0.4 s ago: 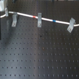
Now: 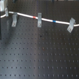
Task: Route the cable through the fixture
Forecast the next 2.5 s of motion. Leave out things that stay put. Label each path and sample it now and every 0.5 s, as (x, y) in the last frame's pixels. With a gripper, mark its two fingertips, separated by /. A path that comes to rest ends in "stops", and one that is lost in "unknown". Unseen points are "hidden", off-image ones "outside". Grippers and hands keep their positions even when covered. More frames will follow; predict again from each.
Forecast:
robot gripper: (7, 16)/(8, 13) (6, 15)/(7, 13) (5, 15)/(6, 12) (4, 14)/(5, 11) (6, 15)/(7, 12) (8, 15)/(8, 12)

